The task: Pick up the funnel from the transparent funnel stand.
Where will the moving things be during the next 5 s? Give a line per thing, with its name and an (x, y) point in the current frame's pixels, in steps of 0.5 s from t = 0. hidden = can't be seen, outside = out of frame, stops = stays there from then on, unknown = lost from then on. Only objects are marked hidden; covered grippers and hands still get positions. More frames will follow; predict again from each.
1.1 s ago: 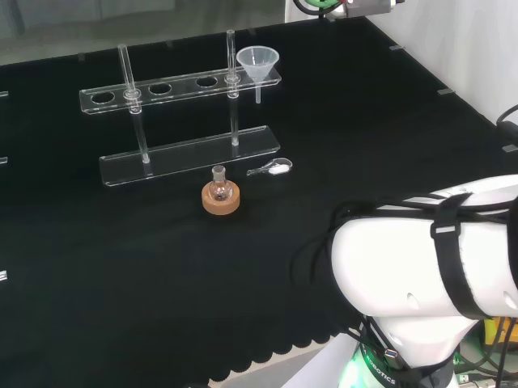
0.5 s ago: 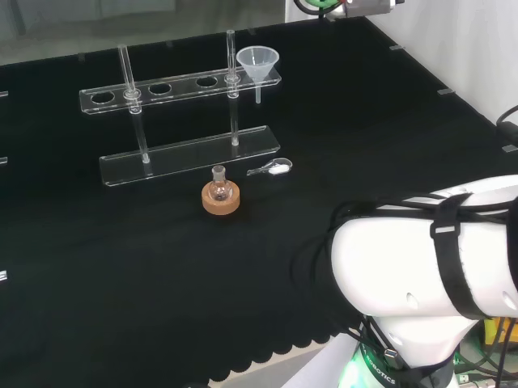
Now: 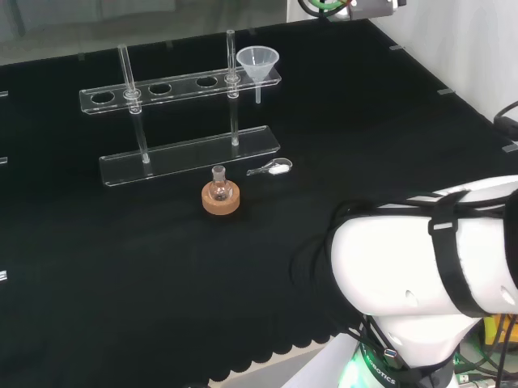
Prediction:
robot's hand: outside outside outside outside outside (249, 23) (254, 43) (252, 56) (249, 53) (252, 48) (246, 53)

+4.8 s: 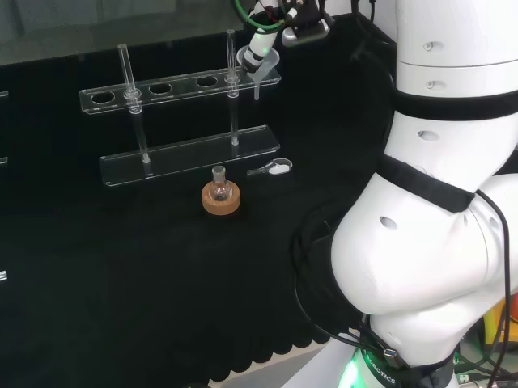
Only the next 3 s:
translucent plastic funnel: (258, 64) (258, 64) (258, 64) (258, 66) (257, 63) (256, 42) (260, 26)
robot's hand: (249, 51) (245, 55) (244, 64) (254, 64) (259, 64) (259, 38) (268, 21)

